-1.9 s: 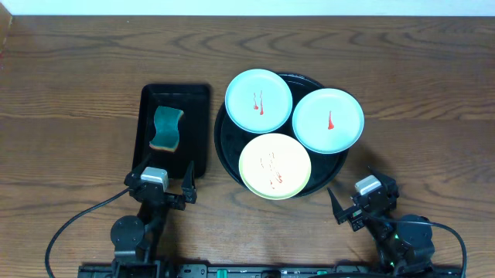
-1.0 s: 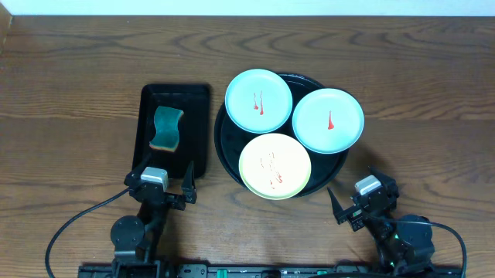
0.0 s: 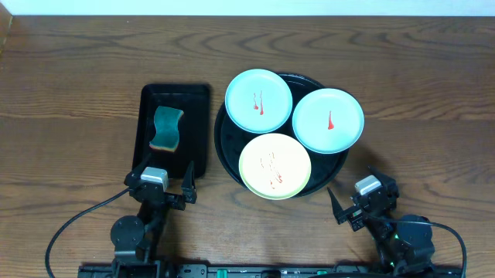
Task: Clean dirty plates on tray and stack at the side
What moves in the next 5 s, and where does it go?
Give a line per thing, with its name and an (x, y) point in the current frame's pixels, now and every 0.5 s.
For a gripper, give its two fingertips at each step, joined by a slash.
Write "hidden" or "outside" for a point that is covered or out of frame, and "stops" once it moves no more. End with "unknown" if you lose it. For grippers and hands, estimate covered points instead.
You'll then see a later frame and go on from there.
robot's left gripper: (152, 155)/(191, 163) (168, 159)/(200, 165) (174, 169)/(203, 169) (125, 140)/(166, 129) (128, 126)/(166, 116) (143, 131)/(175, 113) (150, 144)/(173, 117) (152, 136)/(174, 109) (156, 141)/(176, 117) (159, 137)/(170, 124) (163, 133)/(164, 132)

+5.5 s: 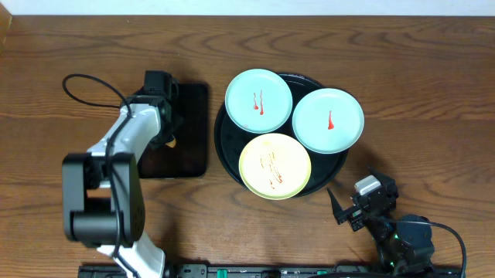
green and yellow sponge: (165, 126) (158, 123) (156, 125) (155, 124) (155, 123) (181, 94) (239, 78) (256, 95) stops
robot's left gripper: (160, 133)/(162, 131) (149, 126)/(151, 124) (149, 131)/(152, 130) (149, 133)/(152, 131) (149, 132)/(152, 131) (153, 99)/(156, 98) (233, 83)/(236, 83) (246, 95)/(248, 96) (246, 99)/(248, 99) stops
robot's right gripper: (329, 190)/(365, 168) (329, 189)/(366, 168) (323, 190)/(354, 177) (317, 194)/(339, 187) (320, 186)/(341, 177) (321, 147)/(344, 142) (316, 122)/(331, 119) (301, 99)/(316, 96) (287, 81)/(298, 79) (280, 89)/(290, 87) (286, 87)/(286, 87)

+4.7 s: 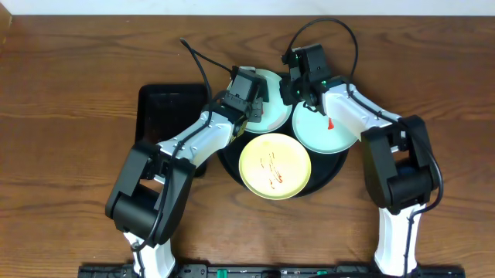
green and yellow sponge: (256, 97) (256, 98) (257, 100) (255, 98) (254, 96) (252, 95) (254, 93) (258, 92) (255, 88) (247, 84) (251, 94)
light blue plate: (258, 101) (258, 101) (253, 97) (251, 93) (251, 94) (250, 95) (251, 94) (253, 93) (250, 91) (248, 91) (250, 100)
robot's left gripper: (245, 100)/(247, 100) (246, 101)/(248, 101) (247, 108)/(249, 108) (244, 104)/(246, 104) (240, 88)/(242, 88) (237, 102)/(239, 102) (244, 105)/(246, 106) (249, 100)/(251, 100) (247, 92)/(249, 91) (234, 87)/(236, 87) (239, 102)/(241, 102)
robot's right gripper: (283, 88)/(289, 86) (286, 88)/(286, 88) (284, 88)/(284, 88) (283, 88)/(283, 88) (283, 89)/(283, 89) (283, 90)/(283, 90) (283, 90)/(283, 90) (285, 90)/(285, 90) (283, 91)/(283, 91) stops

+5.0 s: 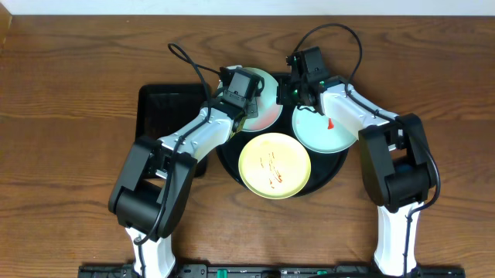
green and yellow sponge: (251, 93) (255, 98) (253, 93) (250, 88) (247, 83) (241, 77) (236, 73) hidden hidden hidden hidden
light blue plate: (250, 100) (251, 101) (249, 97) (247, 92) (245, 88) (245, 87) stops
robot's left gripper: (239, 101)/(241, 101) (246, 110)/(248, 109) (248, 107)/(250, 107) (240, 92)/(242, 92) (234, 90)/(236, 90) (227, 80)/(229, 80) (223, 75)/(225, 75) (204, 75)/(207, 75) (164, 101)/(166, 100) (151, 103)/(154, 102) (151, 103)/(154, 103)
robot's right gripper: (281, 93)/(281, 93) (281, 92)/(281, 92) (281, 92)/(281, 92) (280, 93)/(280, 93) (277, 93)/(277, 93) (278, 95)/(278, 95) (279, 96)/(279, 96) (280, 98)/(280, 98) (284, 90)/(284, 90) (278, 80)/(291, 80) (274, 82)/(287, 82)

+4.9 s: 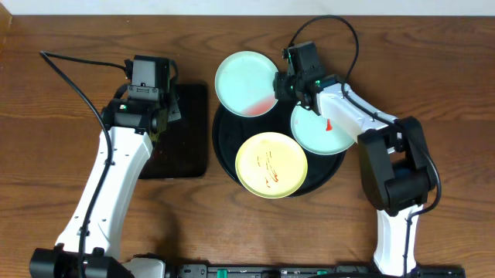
light blue plate: (247, 84) (247, 84) (247, 88) (249, 86) (268, 69) (288, 66) (286, 69) (281, 72) stops
robot's left gripper: (151, 103)/(154, 103) (151, 103)/(154, 103) (151, 118)/(153, 117) (150, 136)/(176, 129) (134, 119)/(165, 109) (114, 134)/(149, 122) stops
robot's right gripper: (275, 83)/(287, 83) (276, 86)/(283, 86) (278, 86)/(278, 86) (282, 84)/(282, 84) (304, 59)/(304, 59) (325, 58)/(325, 58) (315, 62)/(315, 62) (310, 62)/(310, 62) (316, 58)/(316, 58) (300, 54)/(300, 54) (287, 59)/(287, 59)

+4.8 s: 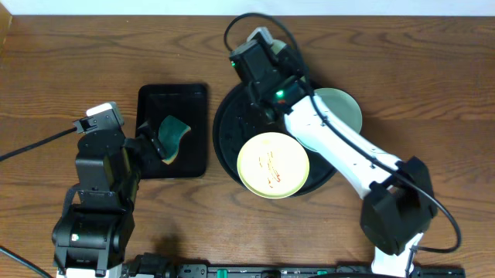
light blue plate: (280, 73) (276, 74) (273, 76) (276, 81) (289, 79) (358, 84) (425, 104) (424, 114) stops
robot's left gripper: (113, 135)/(148, 123) (113, 135)/(148, 123) (113, 137)/(148, 126) (113, 138)/(149, 127) (113, 138)/(149, 127) (115, 137)/(150, 126) (117, 137)/(152, 126) (117, 136)/(152, 125) (121, 138)/(156, 128) (159, 137)/(194, 138) (164, 136)/(199, 138)
robot's right gripper: (294, 54)/(294, 54) (287, 55)/(287, 55) (285, 55)/(285, 55) (282, 72)/(282, 72) (300, 70)/(300, 70) (395, 82)/(395, 82) (475, 114)/(475, 114) (451, 125)/(458, 130) (464, 88)/(477, 98) (360, 102)/(381, 105) (309, 158)/(327, 158)

